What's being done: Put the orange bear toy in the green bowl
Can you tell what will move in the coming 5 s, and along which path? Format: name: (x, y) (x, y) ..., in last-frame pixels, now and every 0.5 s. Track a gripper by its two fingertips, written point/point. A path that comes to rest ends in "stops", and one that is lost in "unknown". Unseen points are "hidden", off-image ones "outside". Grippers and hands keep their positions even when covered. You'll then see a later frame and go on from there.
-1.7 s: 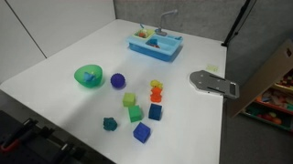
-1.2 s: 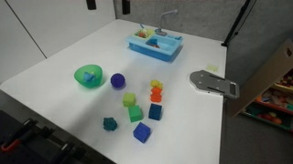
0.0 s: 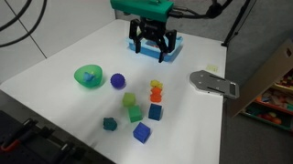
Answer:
orange bear toy: (156, 95) (156, 95) (156, 95) (156, 95) (156, 95) (157, 93) (159, 90) (158, 78) (143, 67) (127, 62) (121, 63)
gripper: (160, 62)/(139, 53) (160, 66)/(140, 58) (162, 78)/(144, 69) (166, 84)/(149, 76) (166, 94)/(150, 86) (166, 97)/(152, 91) (161, 91)/(154, 88) (162, 77)/(154, 74) (147, 62)/(139, 60) (127, 60)/(120, 59) (123, 61)/(115, 59)

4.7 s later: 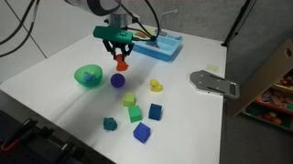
orange bear toy: (121, 63) (121, 63) (112, 59) (101, 57) (93, 60) (91, 64) (93, 68) (96, 69) stops
gripper: (123, 61)/(116, 60) (123, 61)/(115, 59) (116, 58)/(108, 57) (103, 54)/(95, 54) (92, 57)/(84, 57) (93, 61)/(85, 62) (96, 66)/(85, 67) (96, 56)/(79, 59) (90, 45)/(73, 48) (88, 31)/(69, 34) (84, 11)/(63, 11)

